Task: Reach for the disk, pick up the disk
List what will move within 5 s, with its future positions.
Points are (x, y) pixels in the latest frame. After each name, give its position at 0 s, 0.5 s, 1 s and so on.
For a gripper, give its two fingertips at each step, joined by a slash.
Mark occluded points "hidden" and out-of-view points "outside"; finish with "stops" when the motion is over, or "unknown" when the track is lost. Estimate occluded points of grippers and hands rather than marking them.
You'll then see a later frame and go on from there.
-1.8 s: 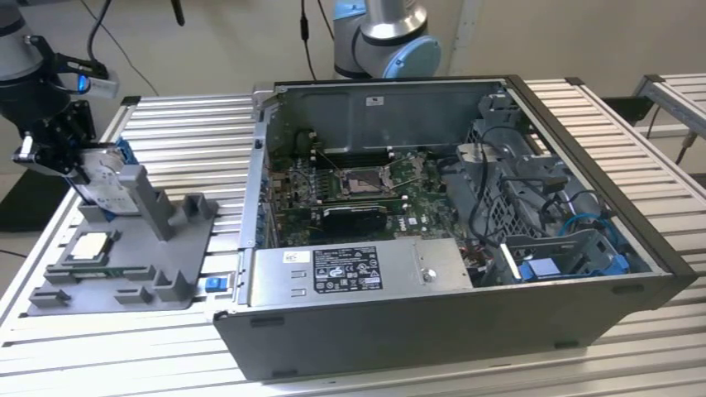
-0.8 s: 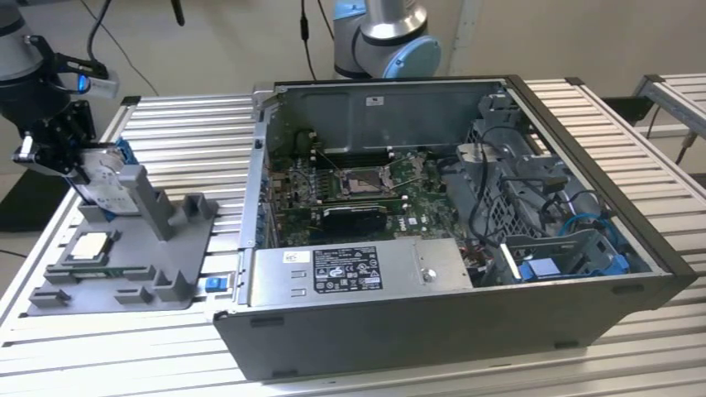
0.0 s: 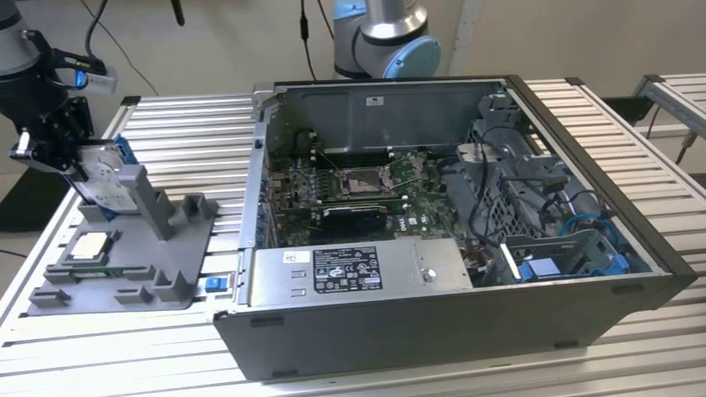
hard disk in blue caddy: (107, 179) (105, 176) (103, 173) (101, 170) (99, 167) (98, 163) (97, 161) (96, 158) (94, 155) (93, 152) (91, 150)
gripper: (90, 181)/(90, 181) (89, 178)/(89, 178) (87, 176)/(87, 176) (85, 173)/(85, 173) (83, 170)/(83, 170) (81, 167)/(81, 167) (79, 164)/(79, 164) (77, 162)/(77, 162) (75, 159)/(75, 159) (73, 156)/(73, 156) (71, 154)/(71, 154)

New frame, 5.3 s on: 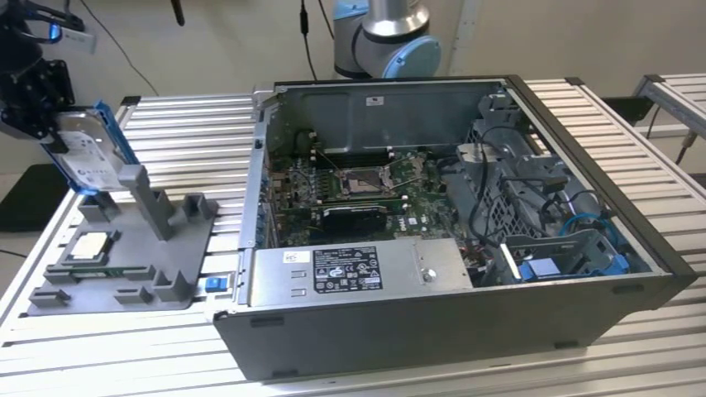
hard disk in blue caddy: (90, 149) (89, 147) (88, 145) (87, 142) (86, 140) (85, 137) (84, 135) (83, 132) (81, 130) stops
gripper: (71, 153)/(71, 153) (69, 151)/(69, 151) (68, 149)/(68, 149) (66, 146)/(66, 146) (64, 144)/(64, 144) (62, 141)/(62, 141) (60, 139)/(60, 139) (58, 136)/(58, 136) (57, 134)/(57, 134) stops

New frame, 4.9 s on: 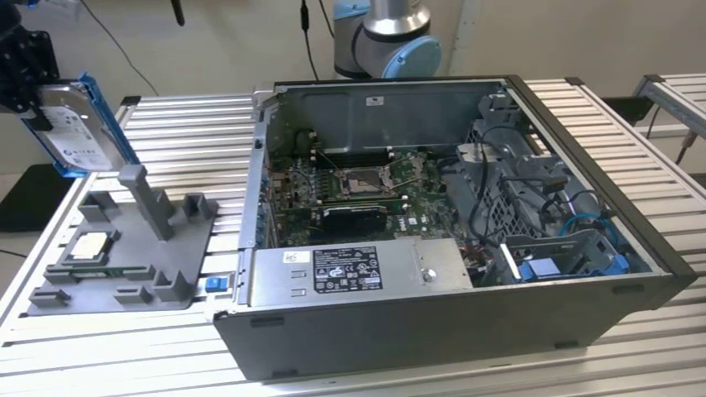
hard disk in blue caddy: (78, 126) (78, 124) (77, 121) (75, 118) (74, 115) (72, 113) (70, 110) (68, 106) (66, 102) (64, 98) (62, 94)
gripper: (55, 131)/(55, 131) (53, 128)/(53, 128) (51, 126)/(51, 126) (49, 123)/(49, 123) (47, 120)/(47, 120) (45, 118)/(45, 118) (44, 116)/(44, 116) (42, 113)/(42, 113) (40, 110)/(40, 110) (35, 104)/(35, 104) (32, 99)/(32, 99)

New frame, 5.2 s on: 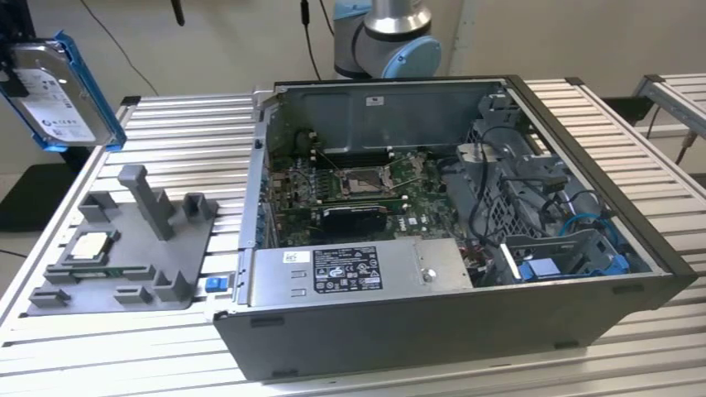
hard disk in blue caddy: (61, 93) (59, 89) (56, 83) (51, 74) (46, 66) (41, 58) (36, 49) (30, 39) (26, 32) (23, 26) (19, 19)
gripper: (31, 98)/(31, 98) (29, 95)/(29, 95) (25, 90)/(25, 90) (18, 80)/(18, 80) (10, 69)/(10, 69) (3, 60)/(3, 60) outside outside outside outside outside

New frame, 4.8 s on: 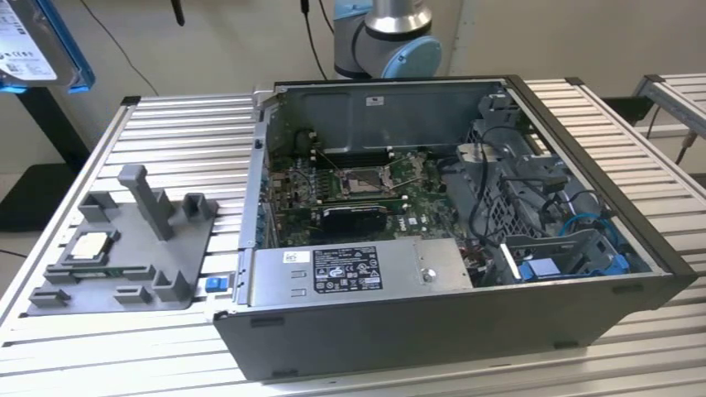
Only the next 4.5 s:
hard disk in blue caddy: (21, 22) (17, 15) (15, 12) (15, 12) (19, 12) (26, 12) (36, 11) (47, 11) (58, 10) (69, 10)
gripper: outside outside outside outside outside outside outside outside (12, 5)/(12, 5) (25, 5)/(25, 5)

